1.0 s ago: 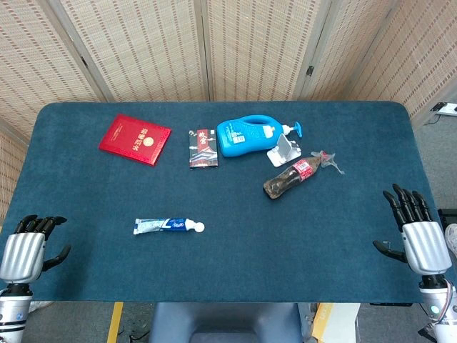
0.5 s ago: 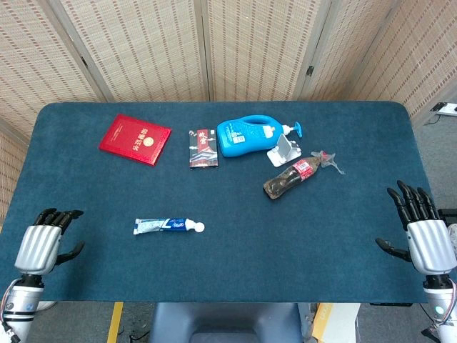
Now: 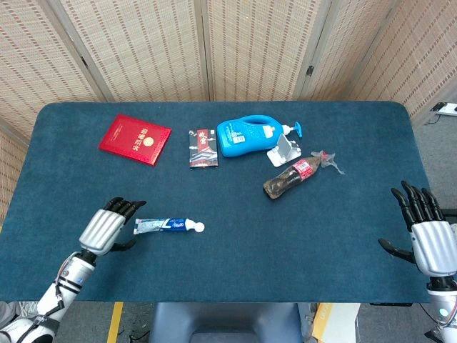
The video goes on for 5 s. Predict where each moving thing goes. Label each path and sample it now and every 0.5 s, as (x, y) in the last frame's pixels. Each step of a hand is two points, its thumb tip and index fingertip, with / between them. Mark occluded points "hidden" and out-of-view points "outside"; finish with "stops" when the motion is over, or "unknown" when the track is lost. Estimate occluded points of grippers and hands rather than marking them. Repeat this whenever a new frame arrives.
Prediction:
blue and white toothpaste tube: (168, 226) (168, 226) (168, 226) (168, 226) (169, 223) (177, 217) (189, 215) (197, 218) (199, 220) (198, 222) (193, 222)
left robot hand: (135, 241)/(146, 202) (156, 238)/(168, 209) (158, 234)/(165, 212) (163, 233)/(168, 215) (163, 230)/(168, 214) (169, 226)/(173, 210) (178, 222)/(183, 206) (186, 226)/(193, 209) (189, 228)/(195, 211) (190, 230)/(196, 213) (187, 230)/(192, 213)
right robot hand: (378, 240)/(392, 189) (384, 240)/(399, 189) (386, 240)/(402, 189) (386, 240)/(402, 189) (385, 239)/(402, 189) (372, 237)/(385, 187) (323, 231)/(321, 181) (272, 229)/(259, 181) (250, 228)/(231, 183) (235, 227)/(214, 184) (231, 229)/(208, 184)

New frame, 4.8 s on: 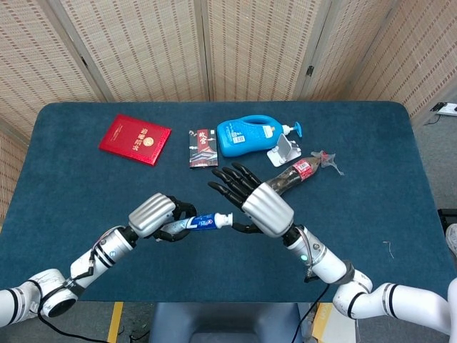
blue and white toothpaste tube: (195, 224) (190, 220) (189, 219) (191, 218) (191, 215) (192, 216) (190, 215) (188, 214) (184, 217) (179, 219) (176, 221)
left robot hand: (189, 231)/(194, 214) (184, 228)/(189, 212) (183, 226)/(187, 210) (185, 226)/(189, 209) (187, 223)/(191, 207) (191, 223)/(194, 205) (190, 222)/(193, 205) (185, 222)/(189, 205) (178, 224)/(183, 208) (172, 223)/(181, 203) (157, 217)/(169, 185)
right robot hand: (232, 226)/(208, 184) (228, 233)/(207, 185) (224, 241)/(205, 187) (217, 245)/(199, 187) (209, 242)/(191, 185) (200, 240)/(182, 182) (198, 242)/(180, 185) (205, 243)/(187, 186) (232, 234)/(217, 174) (255, 225)/(245, 166) (274, 222)/(268, 164)

